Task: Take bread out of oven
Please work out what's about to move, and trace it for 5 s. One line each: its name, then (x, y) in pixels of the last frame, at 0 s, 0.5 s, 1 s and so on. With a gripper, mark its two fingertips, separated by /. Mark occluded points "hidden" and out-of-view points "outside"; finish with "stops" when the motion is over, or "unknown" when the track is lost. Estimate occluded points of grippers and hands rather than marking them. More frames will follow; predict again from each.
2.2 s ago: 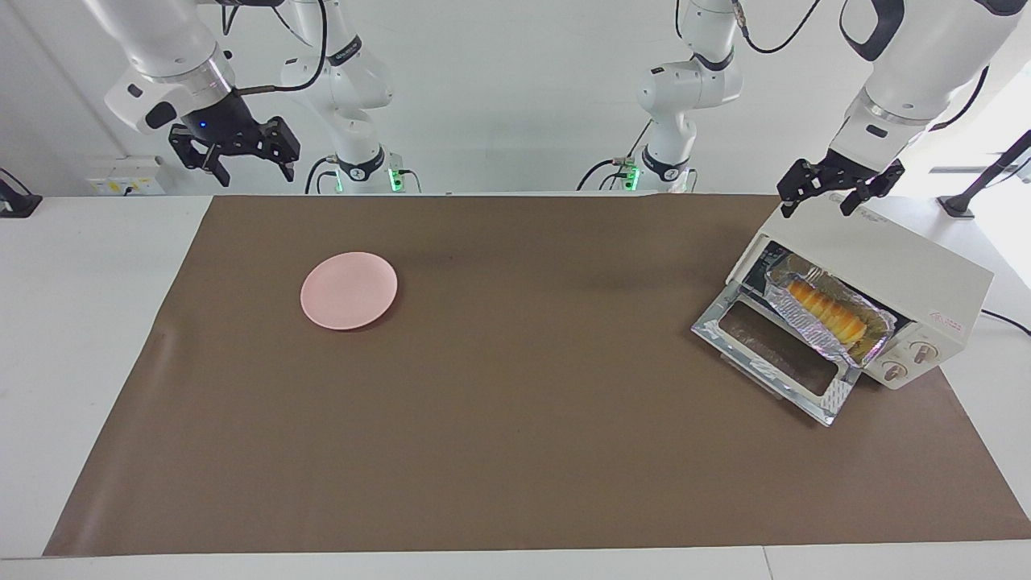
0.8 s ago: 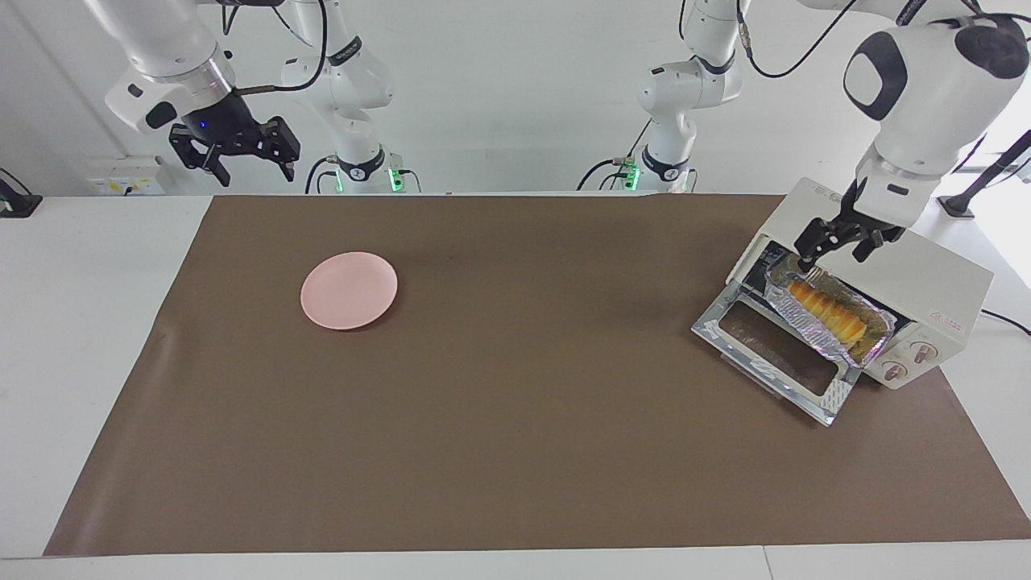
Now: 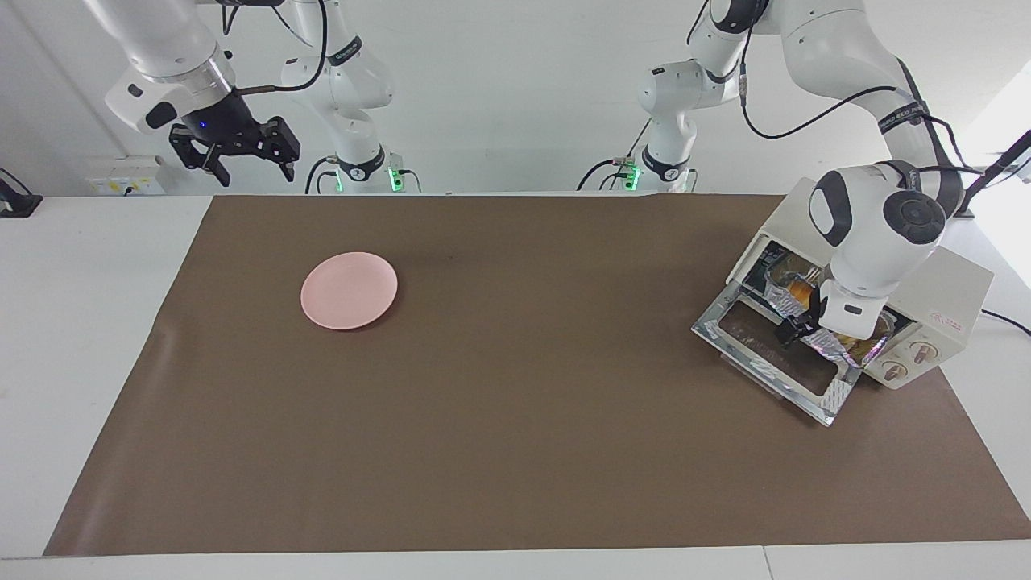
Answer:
foil tray: (828, 313) (826, 313) (822, 321) (747, 338) (574, 326) (546, 334) stops
yellow ridged bread: (826, 313) (825, 313) (820, 321) (748, 346) (576, 332) (547, 341) stops
robot's left gripper: (790, 345)/(832, 329) (784, 344)/(818, 330) (800, 343)/(801, 343) (662, 351)/(663, 351) (536, 336)/(537, 336) (517, 351)/(524, 351) (504, 351)/(548, 349) (686, 308)/(733, 296) (752, 219)/(803, 211) (761, 205)/(810, 198) (762, 216)/(812, 210)
robot's right gripper: (229, 181)/(289, 177) (229, 181)/(289, 177) (229, 181)/(289, 177) (229, 181)/(289, 177) (229, 181)/(289, 177) (229, 181)/(289, 177) (230, 181)/(290, 177) (324, 217)/(381, 212) (463, 285)/(510, 283) (483, 335)/(528, 334) (484, 350)/(526, 350)

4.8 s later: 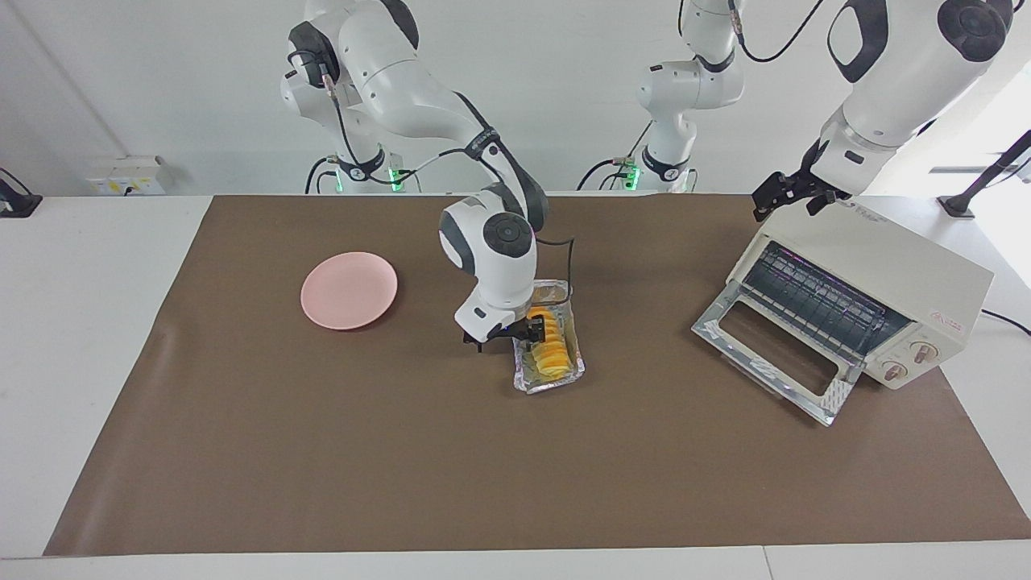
foil tray: (544, 335) (543, 335) (519, 337) (448, 363) (395, 389) (355, 412) stops
yellow ridged bread: (546, 343) (546, 343) (522, 345) (451, 372) (400, 397) (360, 417) (356, 419) (356, 419) (358, 419) (360, 413) (345, 341)
robot's right gripper: (481, 348)/(525, 348) (494, 352)/(520, 352) (483, 357)/(484, 357) (396, 397)/(397, 397) (319, 440)/(319, 439) (317, 431)/(337, 427) (324, 422)/(377, 411) (330, 424)/(381, 413) (340, 429)/(382, 421) (350, 421)/(358, 419) (340, 355)/(345, 354)

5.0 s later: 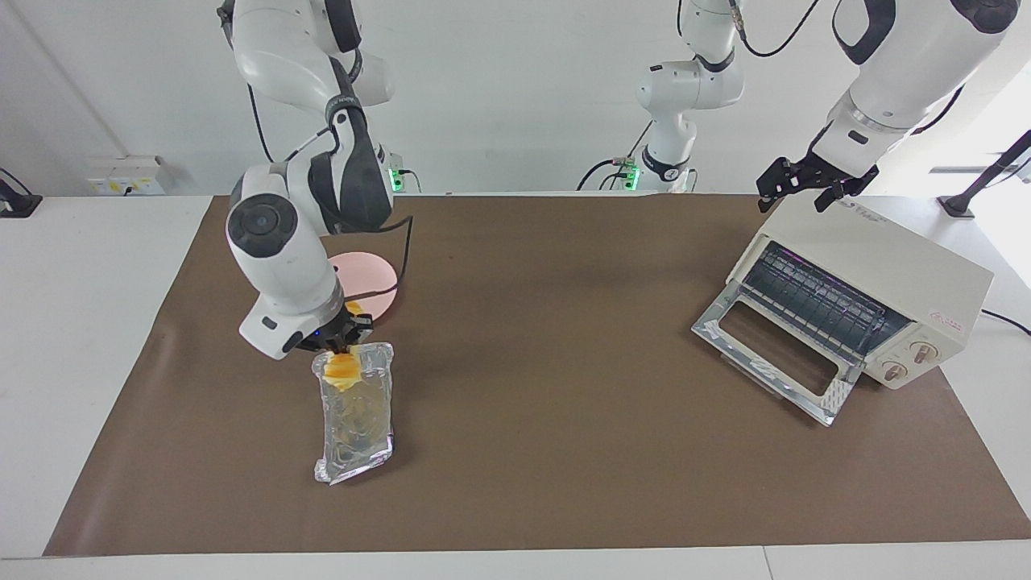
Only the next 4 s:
yellow ridged bread: (345, 346) (352, 287) (356, 269) (357, 270) (356, 274) (360, 280) stops
robot's right gripper: (340, 362)/(345, 361) (347, 286)/(352, 285) (355, 269)/(359, 269) (357, 273)/(361, 273) (357, 274)/(361, 273) (339, 276)/(375, 271) (310, 262)/(360, 253) (246, 202)/(308, 191) (226, 164)/(288, 155)

